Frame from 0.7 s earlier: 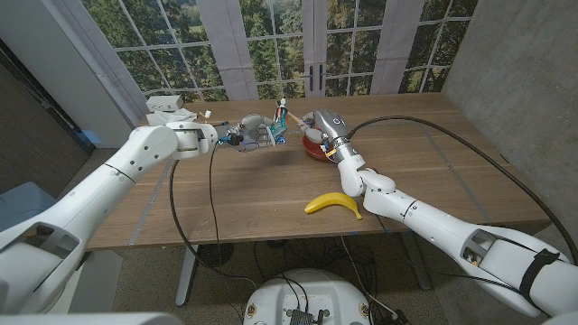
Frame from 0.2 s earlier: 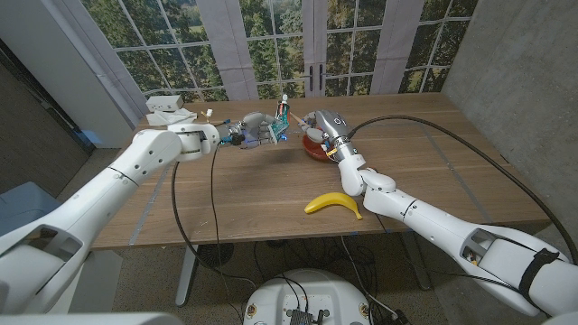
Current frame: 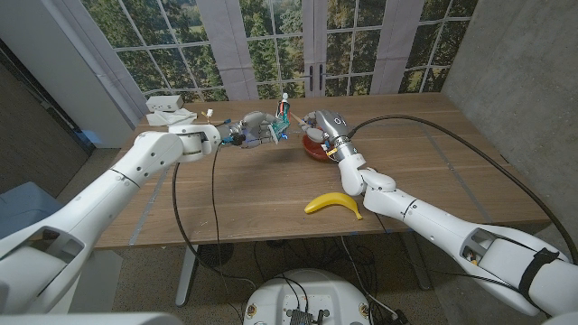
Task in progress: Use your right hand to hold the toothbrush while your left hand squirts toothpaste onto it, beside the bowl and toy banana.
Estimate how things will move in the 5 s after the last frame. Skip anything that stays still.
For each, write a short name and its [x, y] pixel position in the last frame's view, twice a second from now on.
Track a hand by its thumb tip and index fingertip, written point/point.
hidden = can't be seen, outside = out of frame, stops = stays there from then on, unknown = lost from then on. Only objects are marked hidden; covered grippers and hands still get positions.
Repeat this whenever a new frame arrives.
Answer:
teal toothpaste tube: [281, 118] [282, 116] [282, 114] [283, 114] [280, 114] [274, 113] [268, 113] [261, 113] [254, 114] [248, 119] [246, 128]
wooden toothbrush: [300, 121] [300, 122] [301, 122] [302, 122] [304, 122] [306, 123] [308, 124] [311, 124] [315, 125] [321, 128] [324, 132]
left robot hand: [277, 120]/[284, 122] [279, 117]/[284, 119] [282, 114]/[283, 116] [283, 113]/[283, 116] [279, 113]/[280, 115] [274, 112]/[274, 115] [268, 112]/[268, 115] [261, 113]/[261, 116] [254, 115]/[254, 117] [248, 119]/[249, 122] [244, 124]/[246, 127]
right robot hand: [304, 129]/[303, 122] [305, 129]/[303, 122] [305, 129]/[304, 122] [306, 128]/[305, 122] [307, 128]/[308, 122] [309, 129]/[310, 123] [310, 129]/[312, 124] [312, 128]/[314, 124] [317, 130]/[319, 125] [323, 134]/[325, 127] [326, 136]/[328, 130]

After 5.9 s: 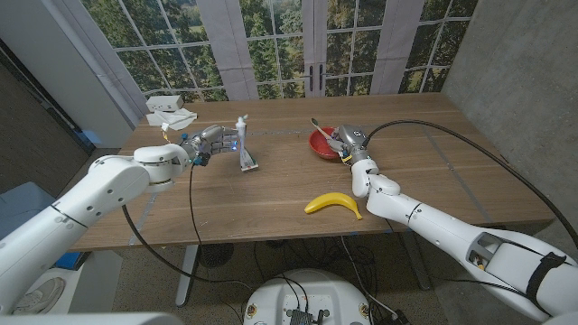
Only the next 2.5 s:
left robot hand: [238, 132]/[241, 136] [238, 131]/[236, 136] [238, 129]/[231, 135] [238, 118]/[230, 122] [233, 109]/[230, 105] [229, 105]/[228, 100]
right robot hand: [329, 141]/[332, 135] [327, 141]/[331, 134] [325, 141]/[331, 131] [324, 132]/[330, 120] [325, 119]/[327, 112] [326, 115]/[325, 110]

